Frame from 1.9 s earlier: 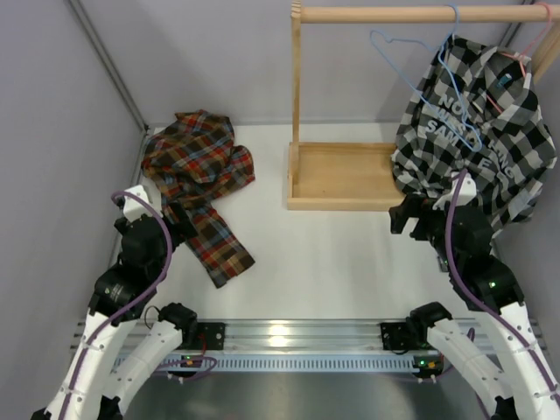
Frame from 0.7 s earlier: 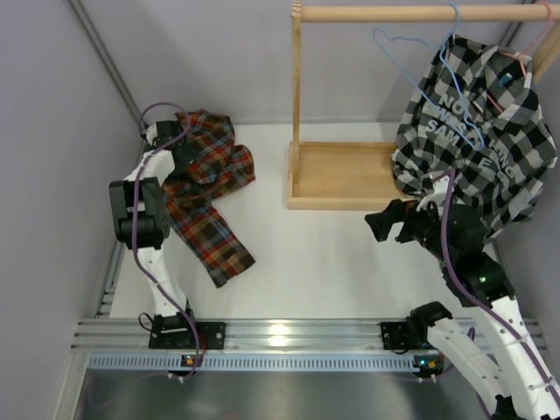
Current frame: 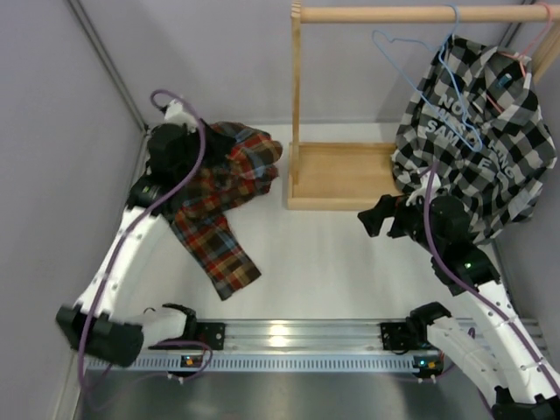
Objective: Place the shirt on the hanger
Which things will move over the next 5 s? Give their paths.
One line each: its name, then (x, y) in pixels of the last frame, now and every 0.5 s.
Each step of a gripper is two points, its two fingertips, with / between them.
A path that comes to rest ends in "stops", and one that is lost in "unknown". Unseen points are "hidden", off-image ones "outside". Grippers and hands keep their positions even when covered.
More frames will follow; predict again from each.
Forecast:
red plaid shirt: (221, 194) (253, 237) (272, 265) (282, 267) (297, 267) (299, 268) stops
robot's left gripper: (232, 141)/(233, 140) (273, 248)/(274, 248) (289, 301)/(307, 318) (228, 225)/(261, 223) (253, 203)/(283, 202) (264, 223)/(291, 219) (264, 234)/(291, 233) (268, 236)/(294, 239) (299, 198)/(323, 209) (306, 212)/(322, 223) (311, 219)/(311, 219)
robot's right gripper: (359, 214)/(387, 209) (346, 214)/(371, 210) (324, 237)/(347, 234) (323, 237)/(324, 237) (351, 213)/(351, 212) (320, 292)/(337, 280) (340, 237)/(357, 236) (334, 242)/(335, 242) (340, 221)/(340, 220) (342, 219)/(343, 219) (338, 220)/(345, 216)

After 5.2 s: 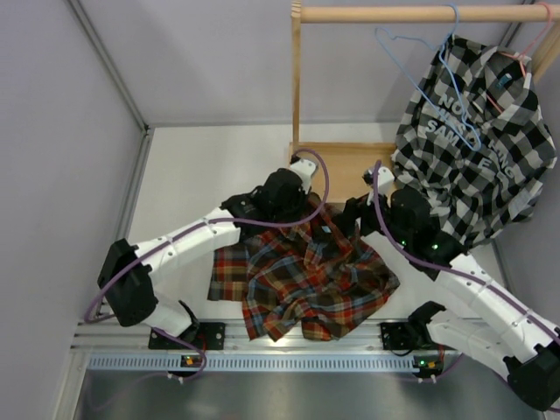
robot's left gripper: (303, 208)/(303, 208) (291, 189)/(291, 189) (288, 187)/(289, 187) (289, 188)/(290, 188) (287, 190)/(287, 190) (304, 204)/(305, 204) (294, 215)/(307, 217) (299, 225)/(306, 227) (311, 219)/(311, 219) (300, 213)/(301, 213) (290, 216)/(290, 216)
robot's right gripper: (333, 218)/(352, 208) (333, 232)/(346, 227) (330, 236)/(341, 236) (325, 231)/(340, 233) (337, 220)/(338, 220) (367, 190)/(368, 190) (363, 207)/(364, 207) (363, 207)/(363, 206) (364, 205)/(365, 205) (374, 180)/(403, 172) (462, 98)/(501, 95)

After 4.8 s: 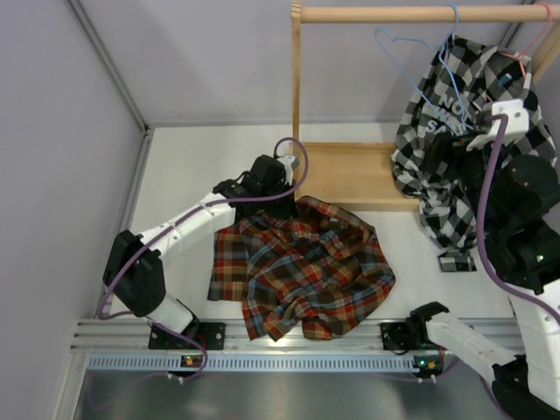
blue wire hanger: (431, 79) (427, 79) (434, 81) (433, 82) (429, 82) (428, 81) (430, 81) (436, 82) (440, 81) (426, 86) (398, 129)
robot's left gripper: (296, 215)/(297, 216) (288, 222)/(288, 222) (286, 229)/(286, 229) (284, 231)/(284, 231) (281, 230)/(281, 231) (282, 231)/(283, 231) (283, 231)/(283, 231) (283, 231)/(283, 231) (283, 232)/(284, 232) (284, 233)/(285, 233) (282, 212)/(282, 212)
robot's right gripper: (425, 136)/(466, 130) (461, 91)/(493, 86) (448, 98)/(470, 95) (451, 90)/(476, 88) (396, 97)/(426, 97) (426, 100)/(433, 100) (425, 109)/(429, 110) (430, 112)/(431, 112) (440, 106)/(441, 106) (436, 94)/(436, 94) (417, 141)/(418, 141)

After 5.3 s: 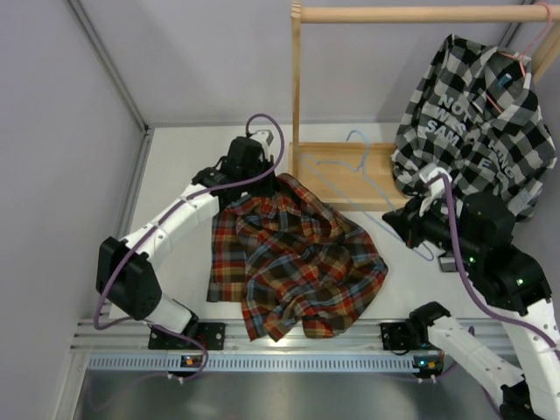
red plaid shirt: (291, 257) (290, 257) (290, 258) (287, 256) (276, 249) (272, 246) (270, 242) (268, 240) (267, 240) (268, 244) (267, 251)
blue wire hanger: (366, 196) (350, 217) (329, 213) (308, 202) (299, 195) (292, 195) (289, 189) (288, 185) (289, 185) (291, 193) (291, 205)
robot's left gripper: (278, 189)/(279, 189) (282, 192)/(283, 192) (305, 212)/(305, 213) (273, 188)/(274, 188) (280, 180)/(281, 181) (270, 189)/(271, 190) (277, 180)/(284, 188) (220, 139)/(258, 163) (257, 138)/(276, 177) (273, 148)/(283, 178) (282, 189)/(282, 190)
robot's right gripper: (383, 215)/(384, 214) (373, 234)/(374, 233) (349, 230)/(349, 230) (324, 224)/(325, 223) (316, 209)/(316, 208) (309, 211)/(309, 211) (304, 206)/(304, 206) (305, 204)/(305, 204) (308, 204)/(308, 204) (311, 210)/(311, 210) (314, 219)/(314, 218)

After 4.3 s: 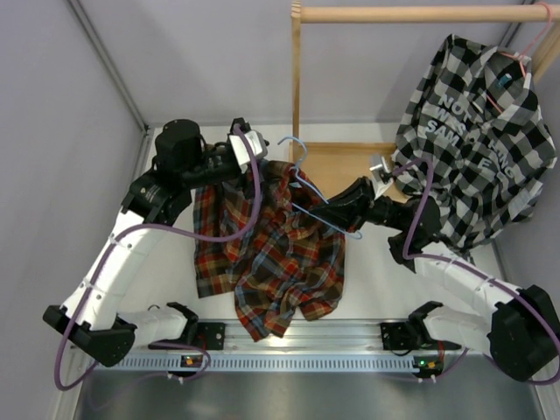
red plaid shirt: (268, 241) (267, 248) (267, 254) (266, 254) (266, 252) (267, 251) (267, 251) (273, 250) (280, 254) (286, 253) (289, 249)
blue wire hanger: (291, 188) (291, 200) (291, 212) (280, 205) (270, 197) (268, 193) (268, 195) (270, 203) (282, 211) (291, 211) (289, 198)
robot's left gripper: (269, 144)/(281, 177) (280, 172)/(282, 185) (281, 198)/(281, 200) (262, 184)/(262, 185) (254, 187)/(255, 188) (255, 187)/(255, 188) (255, 189)/(255, 190) (255, 200)/(256, 201) (269, 212)/(270, 212) (276, 213)/(276, 214) (283, 204)/(284, 205)
robot's right gripper: (310, 208)/(310, 208) (312, 217)/(312, 216) (316, 221)/(316, 218) (335, 217)/(352, 195) (313, 231)/(323, 227) (293, 236)/(302, 232) (302, 227)/(302, 227) (334, 193)/(334, 193) (352, 185)/(352, 185) (362, 179)/(363, 180) (317, 196)/(317, 195)

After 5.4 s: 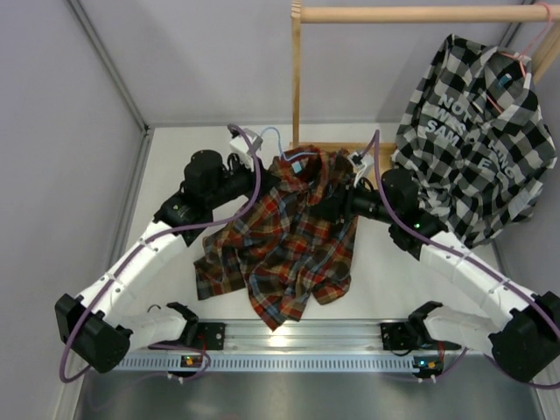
red plaid shirt: (285, 237) (288, 250) (303, 267) (304, 265) (311, 256) (325, 253) (336, 252) (339, 251) (339, 250) (339, 247) (339, 262)
blue wire hanger: (287, 177) (310, 210) (328, 243) (331, 238) (343, 224) (354, 216) (365, 213) (371, 212) (369, 209) (370, 207) (368, 230)
robot's left gripper: (279, 178)/(280, 178) (300, 207)/(300, 207) (316, 233)/(315, 234) (318, 225)/(318, 231) (268, 165)/(294, 187) (235, 193)/(266, 199) (250, 184)/(259, 185) (243, 180)/(243, 180) (243, 185)/(244, 185) (245, 175)/(274, 179) (312, 162)/(311, 203)
robot's right gripper: (310, 208)/(317, 204) (346, 214)/(361, 196) (318, 212)/(322, 198) (317, 208)/(317, 207) (336, 189)/(336, 188) (357, 174)/(358, 173) (368, 187)/(369, 186) (388, 184)/(389, 184) (389, 183)/(390, 183) (387, 181)/(388, 181) (368, 206)/(369, 205)

